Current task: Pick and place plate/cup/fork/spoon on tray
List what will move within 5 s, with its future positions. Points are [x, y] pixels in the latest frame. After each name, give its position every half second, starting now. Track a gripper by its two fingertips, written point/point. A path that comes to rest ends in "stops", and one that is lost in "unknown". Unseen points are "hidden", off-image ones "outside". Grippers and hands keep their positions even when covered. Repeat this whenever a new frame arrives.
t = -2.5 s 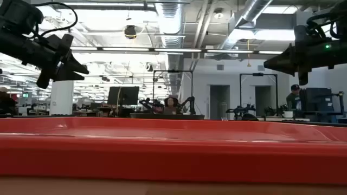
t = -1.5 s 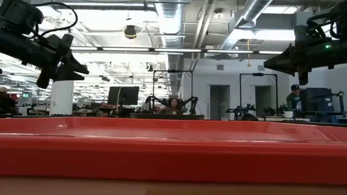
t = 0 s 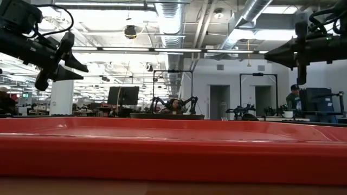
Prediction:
robot's left gripper: [84, 77]/[88, 72] [93, 46]/[94, 35] [89, 8]/outside [106, 14]/outside [112, 18]/[118, 2] [112, 18]/[118, 3] [111, 20]/[118, 5] stops
robot's right gripper: [264, 55]/[264, 58] [270, 33]/[270, 37] outside/[276, 3] outside/[273, 11] [284, 34]/[300, 40] [314, 41]/[336, 46] outside outside outside outside outside

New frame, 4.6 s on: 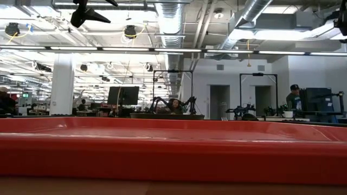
blue faceted cup: hidden [271, 41] [229, 49] [158, 61] [117, 74] [100, 93] [112, 95] [157, 95] [203, 95] [228, 97] [227, 101]
robot's left gripper: [110, 21]/[117, 7] [110, 22]/[117, 7] [110, 23]/[117, 9] [107, 26]/[115, 13] [106, 28]/[114, 15] stops
robot's right gripper: outside [346, 31]/outside [208, 37]/[209, 38] [175, 56]/[175, 57] [135, 66]/[135, 67] [122, 82]/[123, 83] [128, 85]/[129, 85] [166, 67]/[166, 67] [221, 70]/[221, 70] [232, 82]/[233, 82] [238, 88]/[239, 88]

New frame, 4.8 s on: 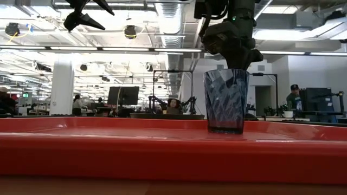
robot's left gripper: [105, 29]/[114, 16] [105, 29]/[114, 16] [105, 29]/[114, 16] [105, 29]/[114, 16] [104, 29]/[113, 17] [105, 32]/[115, 20] [99, 29]/[109, 17] [101, 30]/[111, 19] [101, 30]/[110, 19] [100, 31]/[110, 20] [99, 32]/[109, 22]
robot's right gripper: [236, 87]/[237, 88] [237, 90]/[238, 90] [236, 91]/[239, 91] [230, 83]/[235, 85] [216, 63]/[224, 68] [210, 73]/[220, 77] [206, 101]/[218, 105] [195, 122]/[209, 127] [199, 123]/[200, 123] [192, 103]/[193, 103] [194, 25]/[194, 25]

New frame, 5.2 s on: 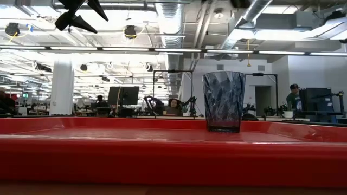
dark round plate: hidden hidden [183, 28] [194, 61] [208, 102] [213, 114] [217, 119] stops
robot's right gripper: outside outside [265, 65]/[265, 65] [267, 114]/[267, 114] [275, 123]/[275, 123] [278, 130]/[281, 132] [279, 131]/[285, 134] [274, 129]/[289, 137] [275, 111]/[297, 122] [273, 80]/[289, 87] [245, 98]/[258, 101]

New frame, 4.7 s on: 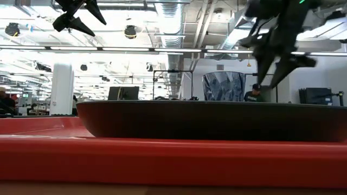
robot's left gripper: [95, 35]/[105, 25] [94, 36]/[104, 27] [92, 38]/[103, 28] [92, 38]/[103, 28] [92, 38]/[103, 28] [113, 34]/[121, 20] [107, 55]/[116, 45] [61, 85]/[66, 79] [58, 103]/[64, 103] [53, 122]/[56, 126] [54, 128]/[55, 128]
robot's right gripper: [256, 85]/[270, 90] [238, 109]/[251, 110] [232, 124]/[244, 124] [235, 129]/[242, 128] [237, 121]/[239, 121] [203, 60]/[203, 61] [184, 59]/[189, 63] [191, 25]/[197, 33] [202, 18]/[207, 25] [204, 18]/[210, 24] [205, 14]/[210, 21]

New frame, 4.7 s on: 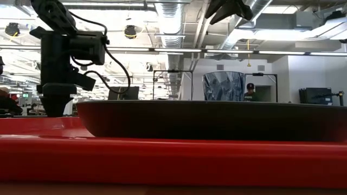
pink-handled fork: hidden hidden hidden [121, 33] [122, 33] [124, 32] [129, 31] [120, 10] [52, 6] [15, 29] [23, 74]
robot's left gripper: [51, 127]/[53, 130] [57, 127]/[57, 127] [90, 97]/[91, 97] [126, 32]/[127, 31] [128, 33]/[129, 31] [129, 31]/[130, 29] [129, 30]/[130, 28] [104, 12]/[109, 0] [88, 10]/outside [87, 12]/outside [86, 13]/[91, 1]
robot's right gripper: [205, 17]/[210, 24] [205, 14]/[210, 21] [204, 17]/[209, 23] [160, 13]/[168, 27] [128, 18]/[136, 30] [131, 25]/[136, 32] [133, 27]/[134, 27] [134, 11]/[134, 11] [53, 2]/[53, 3] [46, 51]/[46, 51] [49, 72]/[49, 72]

